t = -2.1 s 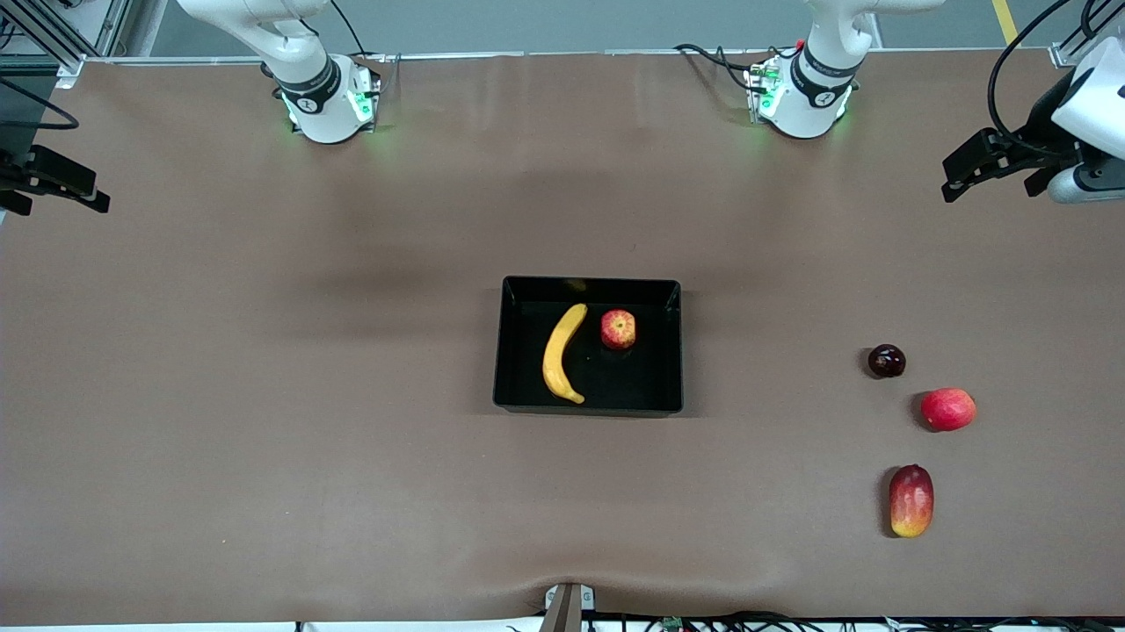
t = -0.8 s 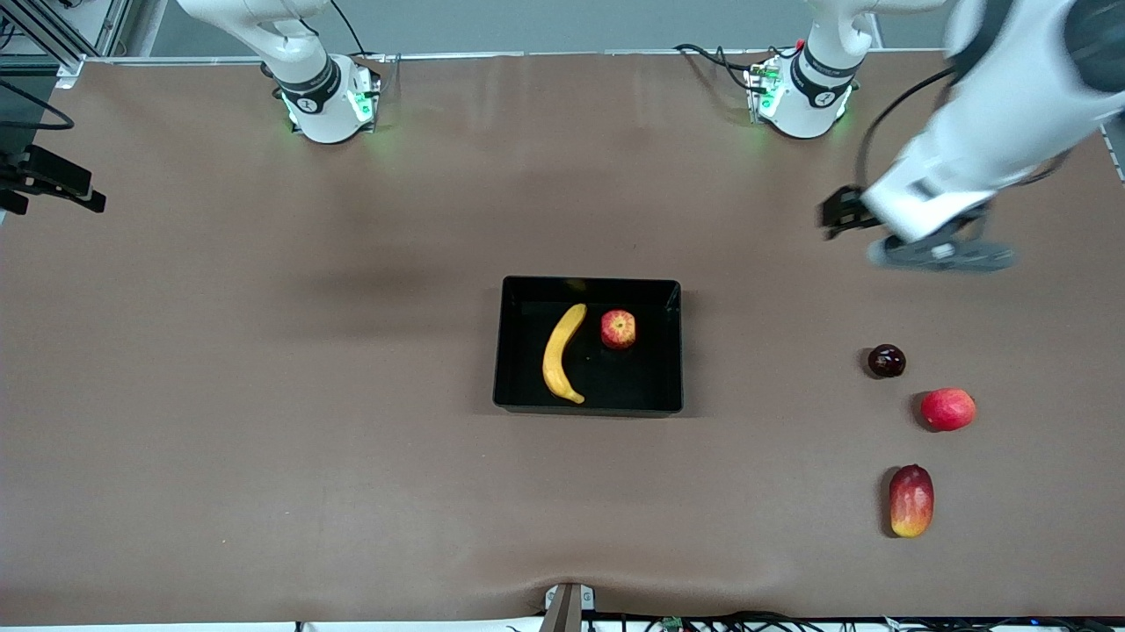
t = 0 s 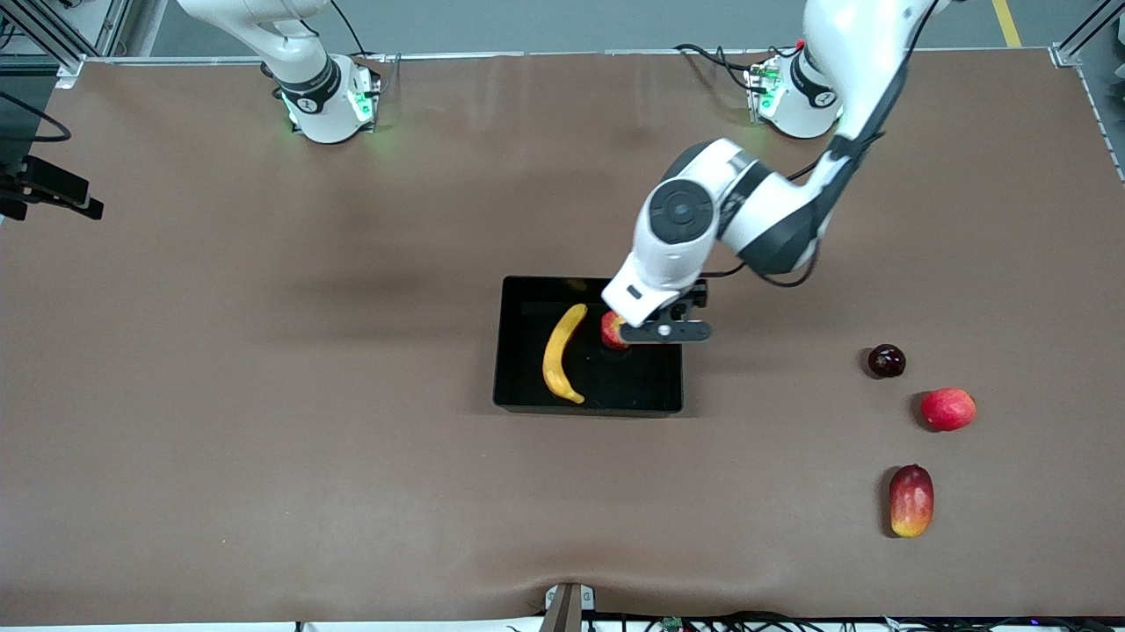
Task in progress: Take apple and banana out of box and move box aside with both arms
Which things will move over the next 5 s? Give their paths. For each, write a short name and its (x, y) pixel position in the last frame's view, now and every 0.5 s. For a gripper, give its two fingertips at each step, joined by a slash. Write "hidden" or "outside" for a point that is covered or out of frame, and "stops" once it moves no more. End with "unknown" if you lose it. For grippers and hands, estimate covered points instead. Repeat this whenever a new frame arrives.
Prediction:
red-yellow apple: (617, 328) hidden hidden hidden (666, 354) (752, 381) (816, 382) (819, 395) (820, 411) stops
robot's left gripper: (627, 308)/(680, 308) (600, 316)/(649, 317) (594, 329)/(637, 329) (602, 334)/(633, 335) (635, 353)/(671, 353) (748, 378)/(788, 379) (798, 379)/(834, 381) (809, 392)/(841, 394) (810, 409)/(843, 411) (801, 405)/(853, 409) (685, 363)/(738, 369)
robot's right gripper: (30, 213)/(100, 212) (46, 221)/(114, 221) (57, 231)/(122, 232) (68, 230)/(130, 232) (78, 232)/(139, 234) (89, 233)/(148, 234) (104, 234)/(160, 236) (129, 237)/(184, 241) (145, 238)/(199, 244) (154, 240)/(208, 245) (173, 243)/(228, 249)

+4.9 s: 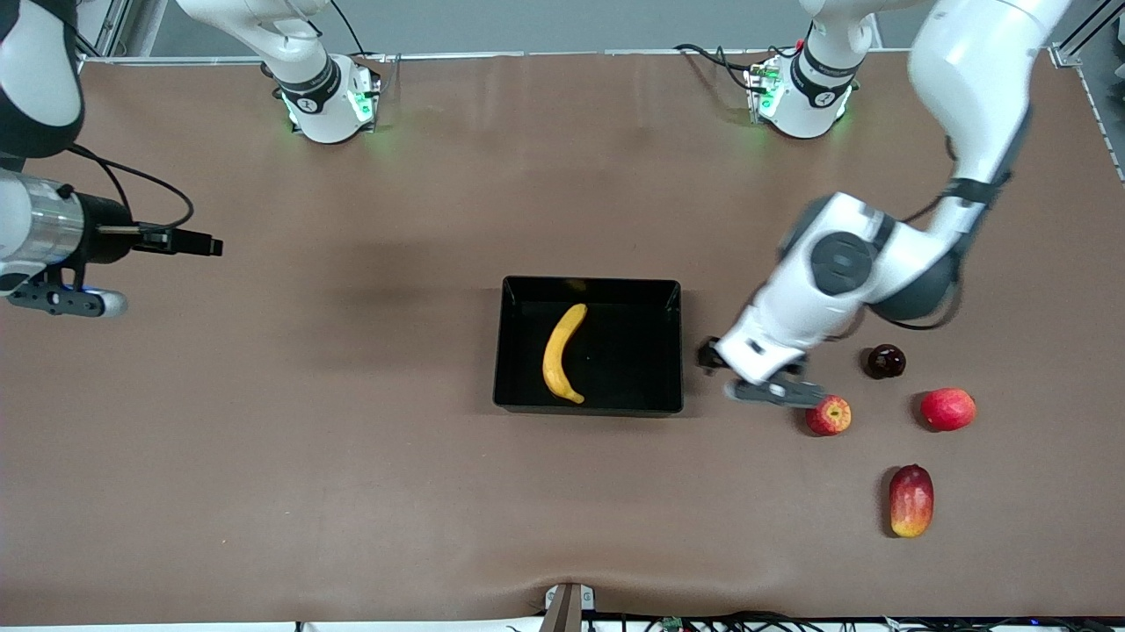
yellow banana: (561, 353) (561, 353) (561, 353) (562, 355) (572, 362) (620, 381) (754, 428) (828, 453) (857, 464) (862, 467) (866, 465)
black rectangular box: (589, 346) (589, 346) (589, 346) (589, 346) (589, 346) (589, 346) (589, 346) (589, 346) (583, 362) (520, 353) (409, 333)
robot's left gripper: (707, 370)/(761, 374) (572, 336)/(623, 344) (541, 343)/(587, 347) (549, 348)/(581, 351) (551, 356)/(569, 357) (586, 359)/(607, 360) (736, 401)/(758, 406) (818, 423)/(838, 433) (851, 439)/(867, 452) stops
robot's right gripper: (166, 241)/(221, 248) (207, 251)/(261, 257) (211, 252)/(265, 259) (235, 267)/(286, 274) (295, 271)/(347, 279) (376, 296)/(425, 304) (442, 321)/(489, 331) (483, 335)/(513, 341) (497, 343)/(500, 343) (440, 336)/(443, 337) (308, 317)/(311, 318)

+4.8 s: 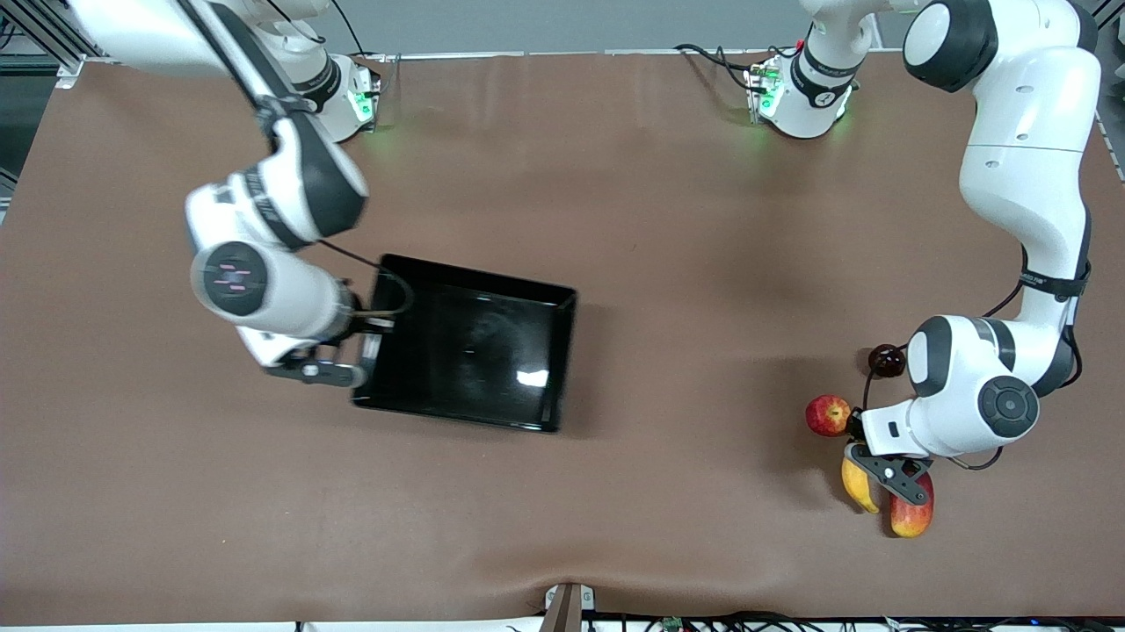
black rectangular box: (466, 344) (337, 318) (302, 323) (269, 328) (247, 332) stops
robot's left gripper: (853, 441)/(869, 453) (862, 443)/(879, 455) (861, 441)/(887, 459) (885, 446)/(916, 465) (920, 410)/(972, 433) (938, 366)/(1004, 381) (977, 316)/(1051, 318) (980, 295)/(1056, 295) (958, 226)/(1035, 226) (940, 186)/(1018, 188) (961, 196)/(1039, 196)
robot's right gripper: (369, 326)/(372, 327) (241, 305)/(244, 306) (145, 308)/(148, 308) (167, 329)/(169, 329) (159, 332)/(168, 332) (102, 343)/(142, 337) (20, 325)/(85, 307) (41, 232)/(104, 225) (59, 185)/(127, 185) (54, 188)/(126, 185) (35, 186)/(108, 185)

